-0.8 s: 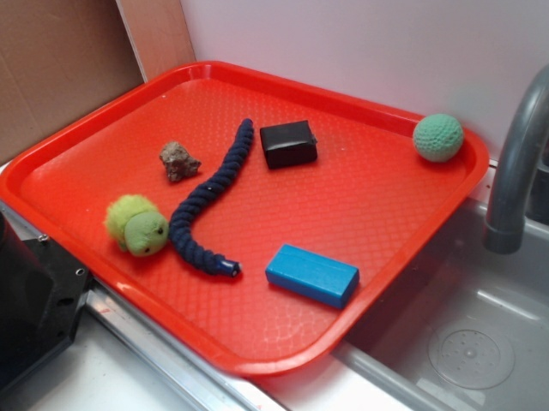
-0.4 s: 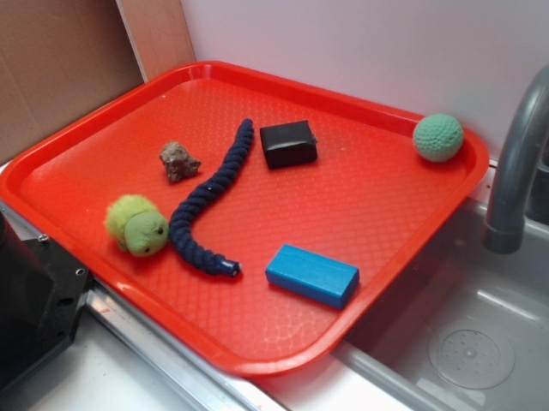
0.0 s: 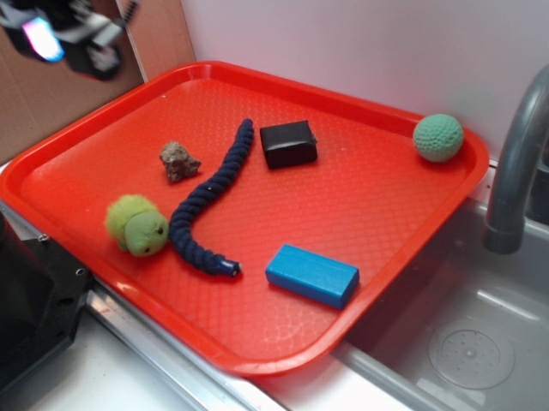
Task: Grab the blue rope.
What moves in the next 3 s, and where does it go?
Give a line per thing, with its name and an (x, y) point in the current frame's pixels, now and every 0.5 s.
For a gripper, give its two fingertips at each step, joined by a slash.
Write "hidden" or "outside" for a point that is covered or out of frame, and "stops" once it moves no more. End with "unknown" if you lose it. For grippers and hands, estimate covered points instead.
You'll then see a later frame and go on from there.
dark blue rope: (205, 194) (204, 194) (204, 193) (203, 193) (203, 193) (200, 191) (195, 188)
brown rock: (178, 162) (159, 180) (140, 198) (124, 212) stops
green plush turtle: (137, 225) (134, 231) (130, 237) (127, 241) stops
robot's right gripper: (56, 58)/(104, 71) (195, 149)/(251, 148) (205, 182)/(262, 188) (155, 178)/(210, 183) (173, 192)/(227, 200) (199, 203)/(242, 206) (200, 197)/(221, 201)

